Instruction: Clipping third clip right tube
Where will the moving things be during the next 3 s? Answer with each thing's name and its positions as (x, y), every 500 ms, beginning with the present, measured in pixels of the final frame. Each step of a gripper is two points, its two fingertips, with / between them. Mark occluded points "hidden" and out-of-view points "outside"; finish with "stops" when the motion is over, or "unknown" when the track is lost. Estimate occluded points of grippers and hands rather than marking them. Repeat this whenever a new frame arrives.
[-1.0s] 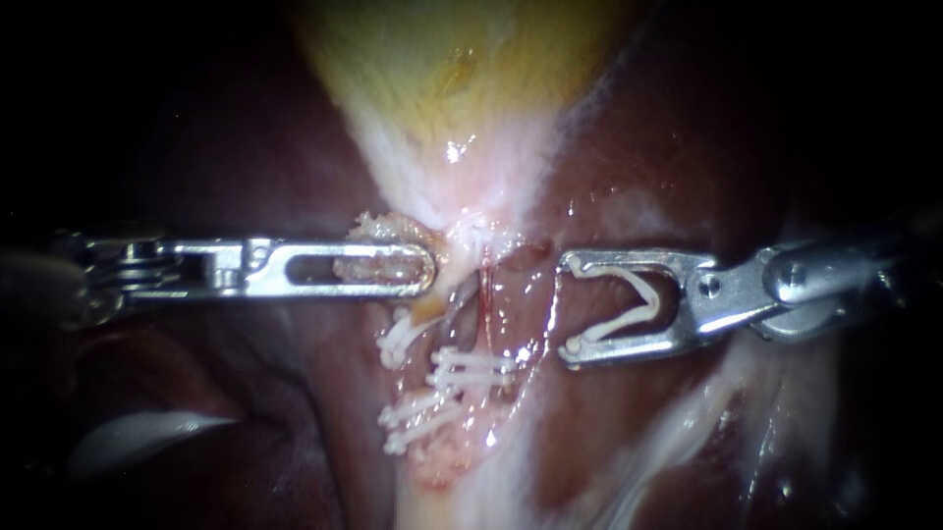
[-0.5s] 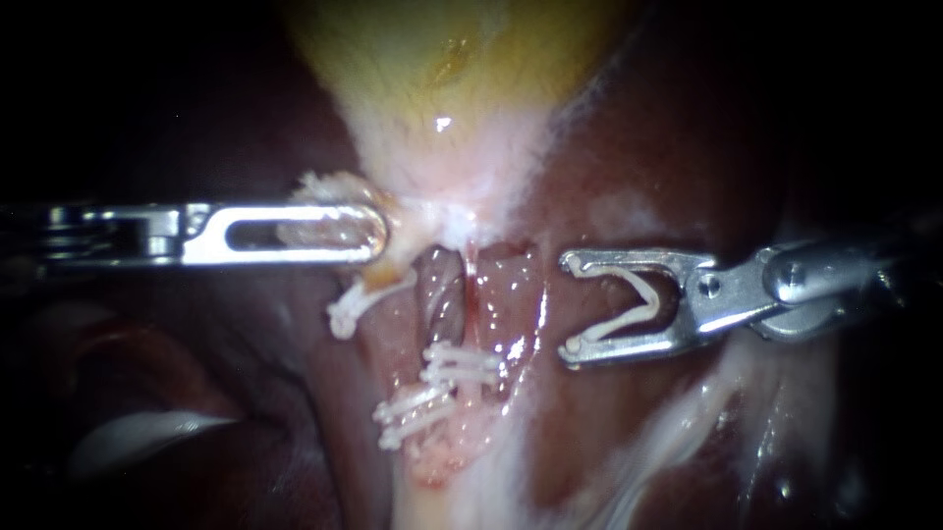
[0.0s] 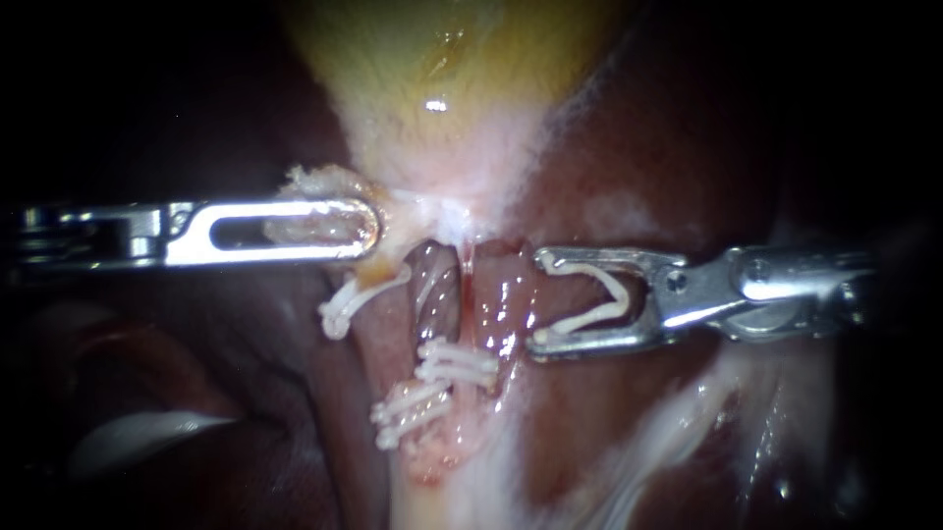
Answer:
white surgical clip: (585, 299) (525, 300) (482, 302) (472, 302) stops
right gripper: (536, 258)/(530, 349) (485, 266)/(474, 339) (442, 269)/(432, 331) (431, 271)/(422, 334) (427, 279)/(420, 329) (425, 289)/(421, 322) (424, 294)/(421, 318)

